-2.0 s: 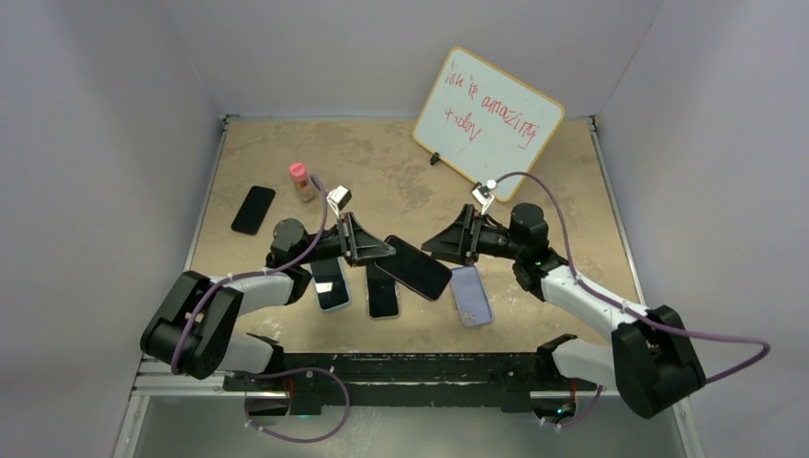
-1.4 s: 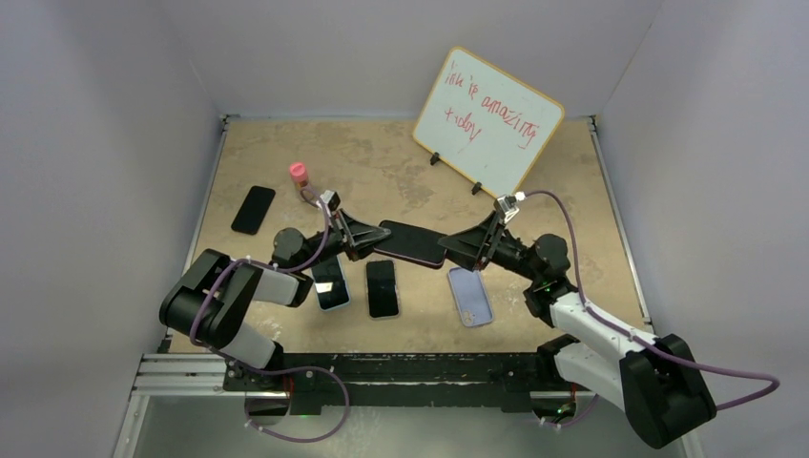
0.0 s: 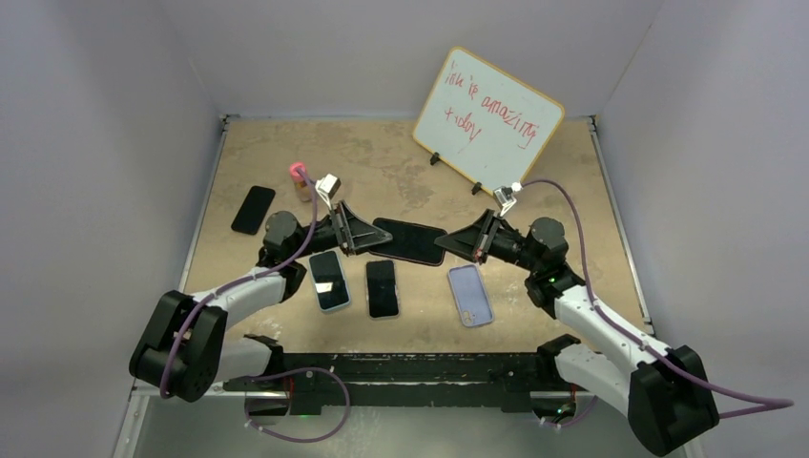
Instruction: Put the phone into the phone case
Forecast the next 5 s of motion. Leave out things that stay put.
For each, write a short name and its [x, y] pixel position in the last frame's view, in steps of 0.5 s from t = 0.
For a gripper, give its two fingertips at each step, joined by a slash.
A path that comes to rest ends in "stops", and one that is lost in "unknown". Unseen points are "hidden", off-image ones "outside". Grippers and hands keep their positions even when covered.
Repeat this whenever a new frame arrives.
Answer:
robot's left gripper: [392, 238]/[392, 236] [391, 233]/[390, 232] [390, 234]/[390, 233] [389, 231]/[389, 230] [388, 231]/[389, 230] [389, 239]/[389, 239] [387, 242]/[388, 242] [372, 243]/[386, 240] [344, 246]/[369, 245] [336, 249]/[363, 249] [336, 249]/[363, 249]
robot's right gripper: [437, 240]/[437, 241] [434, 240]/[436, 245] [432, 244]/[432, 244] [424, 251]/[426, 258] [425, 255]/[425, 255] [427, 248]/[434, 257] [428, 252]/[429, 253] [428, 250]/[428, 251] [429, 249]/[429, 249] [427, 237]/[427, 237] [426, 229]/[439, 239]

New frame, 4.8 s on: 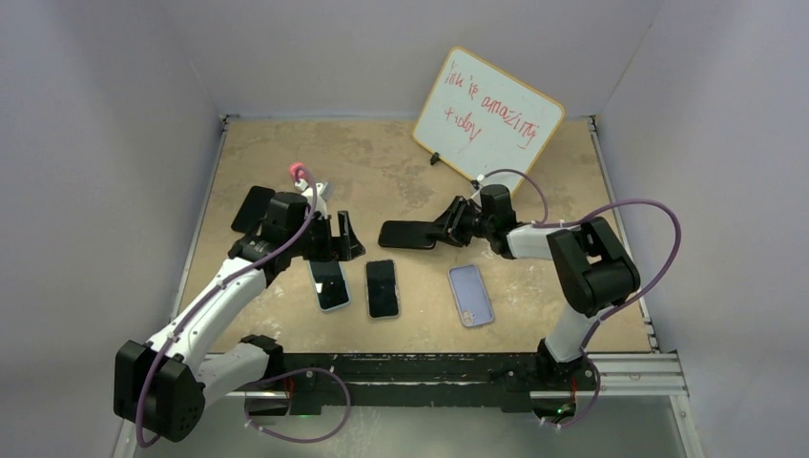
robot's left gripper: [337, 249]/[363, 250] [333, 246]/[360, 246] [309, 229]/[342, 229] [265, 222]/[295, 210] [255, 206]/[286, 198] [239, 201]/[272, 195] [233, 211]/[266, 205] [239, 216]/[270, 210] [247, 219]/[278, 215] [246, 215]/[277, 212] [251, 213]/[276, 211]
robot's right gripper: [425, 229]/[432, 235] [430, 222]/[450, 236] [441, 230]/[462, 241] [442, 241]/[462, 251] [441, 243]/[462, 251] [440, 246]/[461, 254] stops

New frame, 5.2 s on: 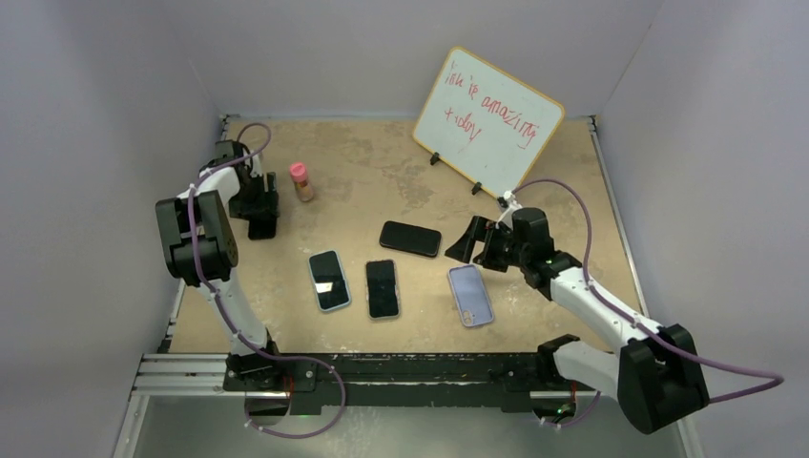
black smartphone: [263, 215] [270, 226] [285, 231] [307, 239] [332, 248] [348, 253] [357, 255] [378, 268] [404, 284] [426, 288] [435, 289]
lavender phone case: [470, 296] [470, 296] [470, 296] [465, 298] [455, 301] [453, 302] [454, 299] [447, 295] [440, 291] stops
robot's left gripper: [253, 217]/[277, 214] [260, 230]/[285, 224] [276, 238]/[300, 232] [294, 246]/[318, 240] [326, 248]/[347, 243] [341, 253]/[362, 249] [347, 256]/[369, 252] [369, 266]/[390, 264] [396, 284]/[418, 285] [417, 286]/[440, 289] [426, 286]/[448, 289]
robot's right gripper: [448, 252]/[472, 258] [466, 266]/[487, 270] [479, 274]/[493, 276] [476, 283]/[486, 285] [457, 284]/[465, 288] [463, 283]/[474, 284] [461, 288]/[464, 288] [457, 291]/[457, 291] [454, 287]/[462, 292] [456, 265]/[465, 273] [450, 272]/[454, 276]

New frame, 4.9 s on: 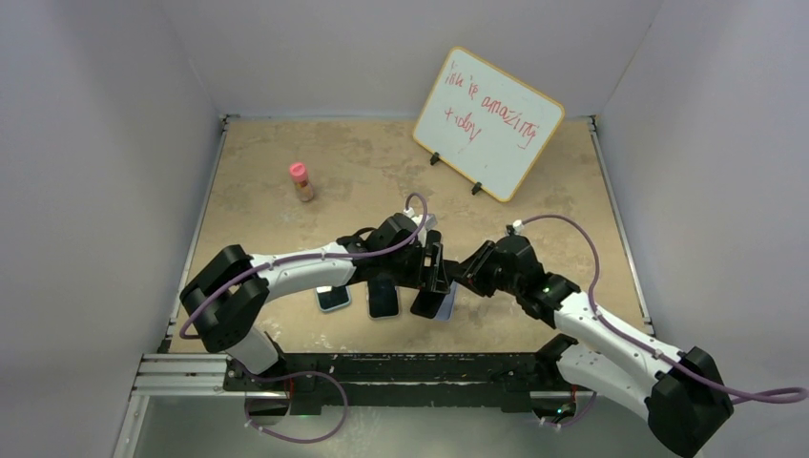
black smartphone: [435, 288] [435, 290] [437, 290] [444, 289] [442, 288] [441, 290] [440, 291] [441, 291] [444, 291] [448, 293] [453, 294]
robot's left gripper: [426, 286]/[448, 289] [426, 287]/[449, 290] [425, 286]/[450, 290] [428, 280]/[455, 286] [420, 280]/[442, 286] [421, 290]/[438, 295] [422, 300]/[435, 304] [425, 302]/[435, 304] [428, 304]/[438, 306] [429, 305]/[440, 308] [427, 294]/[440, 297]
robot's right gripper: [449, 271]/[455, 276] [449, 275]/[451, 276] [450, 275]/[450, 275] [457, 274]/[457, 274] [452, 273]/[452, 273] [452, 274]/[452, 274] [453, 275]/[453, 275] [451, 275]/[451, 275] [452, 274]/[452, 275] [457, 275]/[464, 279] [468, 283]/[472, 285]

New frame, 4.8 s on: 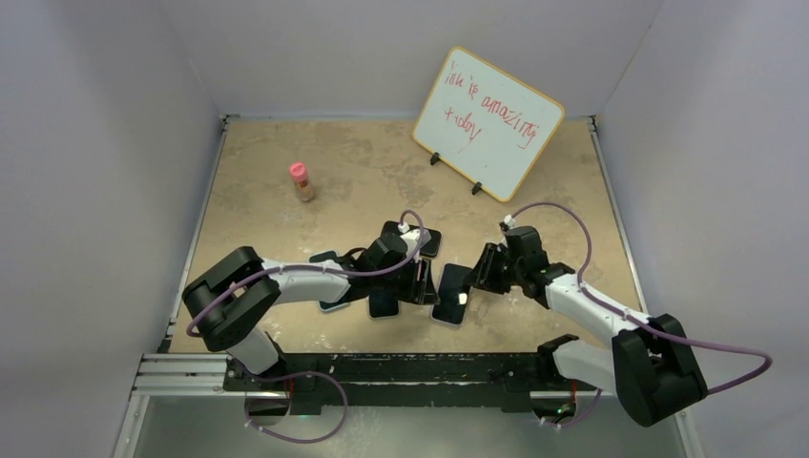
robot's right gripper: [465, 281]/[473, 283] [468, 284]/[472, 285] [468, 284]/[471, 285] [464, 283]/[465, 283] [460, 281]/[460, 281] [455, 280]/[464, 283] [448, 285]/[467, 291] [439, 280]/[454, 290] [437, 276]/[445, 288] [442, 286]/[447, 291] [447, 290]/[447, 290]

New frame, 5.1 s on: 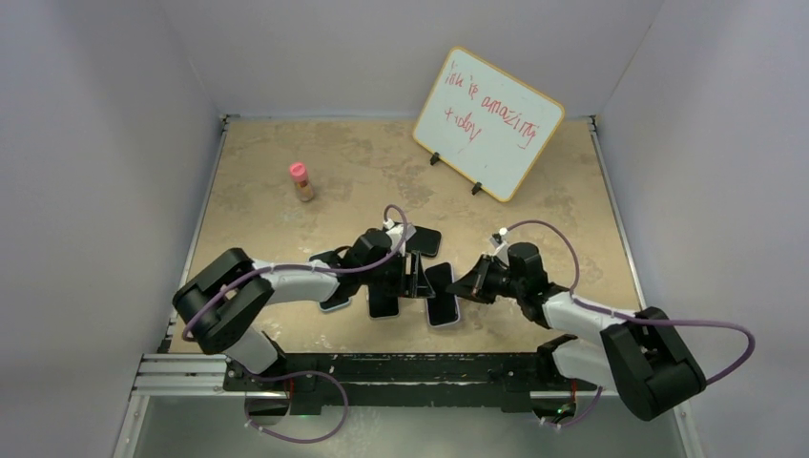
black smartphone: [441, 295] [440, 266] [437, 257] [435, 260] [431, 265] [432, 265] [432, 262] [431, 260] [429, 260] [427, 267] [419, 285]
lavender phone case: [441, 295] [440, 266] [437, 257] [435, 260] [431, 265] [432, 265] [432, 262] [431, 260] [429, 260] [427, 267] [419, 285]
robot's left gripper: [418, 292]/[434, 294] [412, 262]/[431, 266] [425, 269]/[432, 271] [432, 263]/[434, 264] [432, 265]/[432, 265] [432, 266]/[432, 266] [431, 263]/[432, 263] [429, 260]/[431, 260] [428, 259]/[429, 260] [427, 267]/[428, 268] [419, 286]/[420, 288]
robot's right gripper: [448, 289]/[448, 289] [450, 264]/[450, 265] [449, 255]/[449, 255] [444, 257]/[444, 257] [442, 262]/[442, 262] [443, 274]/[442, 272] [440, 285]/[441, 285] [439, 283]/[439, 283] [435, 288]/[435, 288] [435, 284]/[437, 286] [436, 264]/[437, 262]

